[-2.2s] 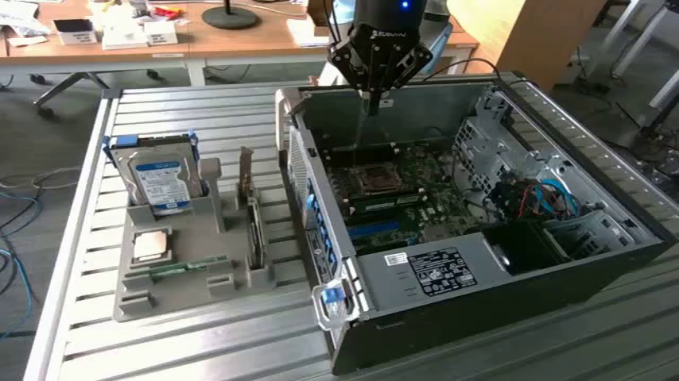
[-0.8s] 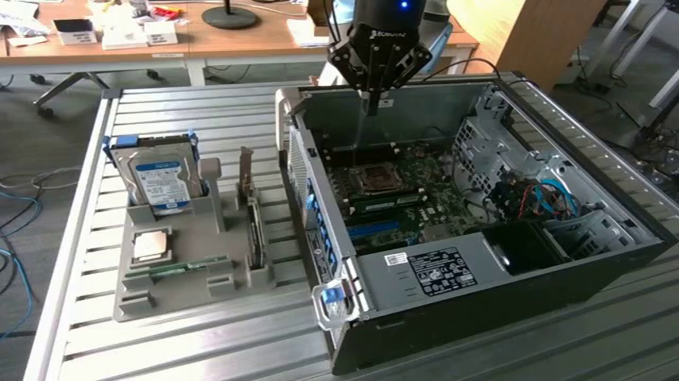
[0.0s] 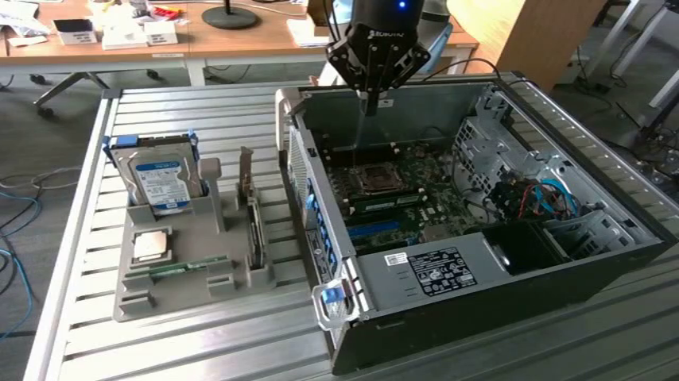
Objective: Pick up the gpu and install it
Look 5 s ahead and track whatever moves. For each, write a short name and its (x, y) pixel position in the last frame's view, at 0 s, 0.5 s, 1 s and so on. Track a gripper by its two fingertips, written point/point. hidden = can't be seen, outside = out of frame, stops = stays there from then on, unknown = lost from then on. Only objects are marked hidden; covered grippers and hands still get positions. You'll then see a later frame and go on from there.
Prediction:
gripper: (367, 112)/(366, 112) (365, 112)/(365, 112) (364, 112)/(363, 112) (362, 112)/(361, 112) (359, 112)/(359, 112) (357, 113)/(357, 113) (355, 113)/(355, 113) (352, 113)/(352, 113) (349, 113)/(348, 113) (345, 114)/(345, 114) (342, 114)/(342, 114)

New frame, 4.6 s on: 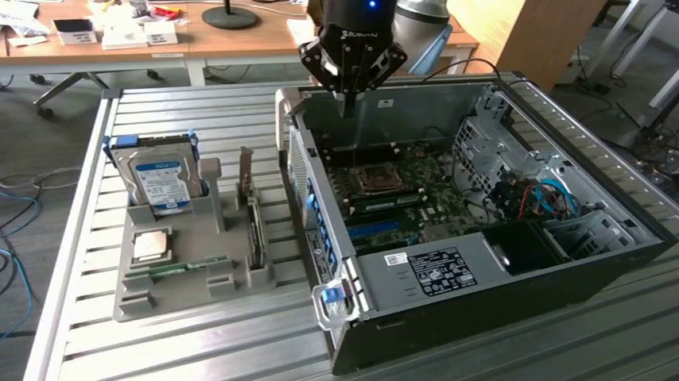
gripper: (345, 114)/(344, 114) (342, 114)/(341, 114) (339, 114)/(338, 114) (336, 115)/(335, 115) (333, 115)/(333, 115) (330, 115)/(330, 115) (327, 115)/(327, 115) (324, 116)/(324, 116) (321, 116)/(321, 116) (317, 116)/(316, 116) (310, 117)/(310, 117)

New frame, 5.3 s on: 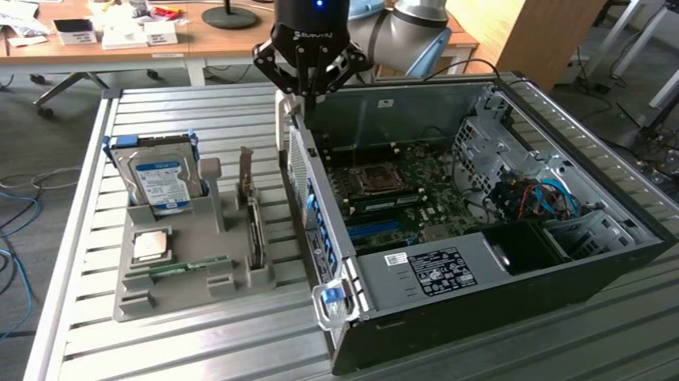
gripper: (307, 117)/(306, 117) (299, 118)/(299, 118) (289, 119)/(288, 119) (280, 120)/(280, 120) (273, 120)/(273, 120) (267, 121)/(267, 121) (261, 122)/(261, 122) stops

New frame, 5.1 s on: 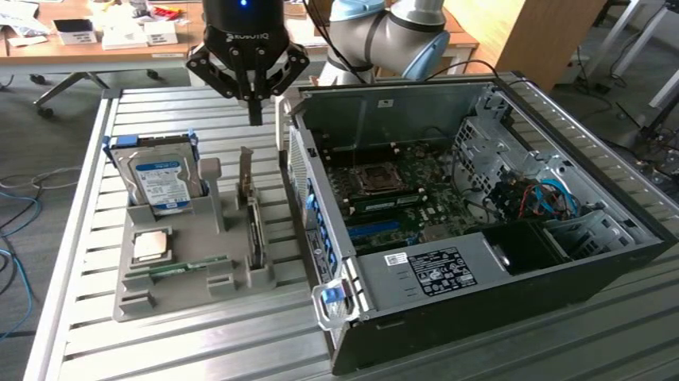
gripper: (256, 122)/(255, 122) (252, 123)/(251, 123) (247, 123)/(247, 123) (245, 123)/(244, 123) (245, 124)/(244, 124) (244, 126)/(244, 126) (244, 130)/(244, 130) (244, 133)/(243, 133) (243, 136)/(242, 136) (241, 139)/(240, 140) (241, 146)/(241, 146)

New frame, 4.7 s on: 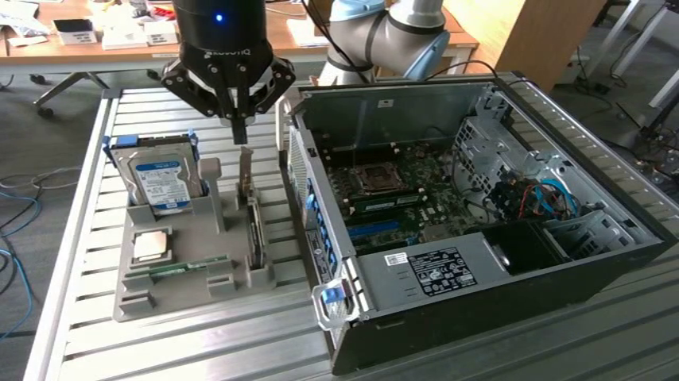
gripper: (241, 142)/(240, 142) (241, 149)/(241, 149) (241, 150)/(241, 150) (241, 150)/(241, 150) (242, 151)/(241, 151) (242, 151)/(241, 151) (242, 151)/(241, 151) (248, 151)/(235, 152) (250, 150)/(232, 152) (251, 150)/(231, 152) (256, 149)/(226, 152)

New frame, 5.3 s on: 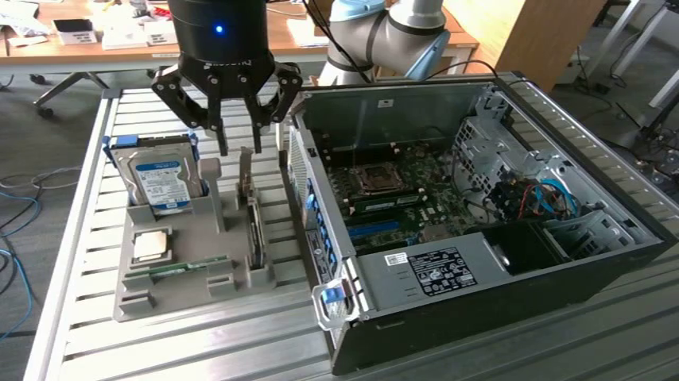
gripper: (256, 150)/(226, 152) (256, 152)/(226, 155) (257, 153)/(226, 155) (257, 157)/(227, 159) (257, 160)/(228, 162) (257, 160)/(228, 162) (257, 161)/(228, 164) (258, 165)/(229, 167) (258, 168)/(229, 170) stops

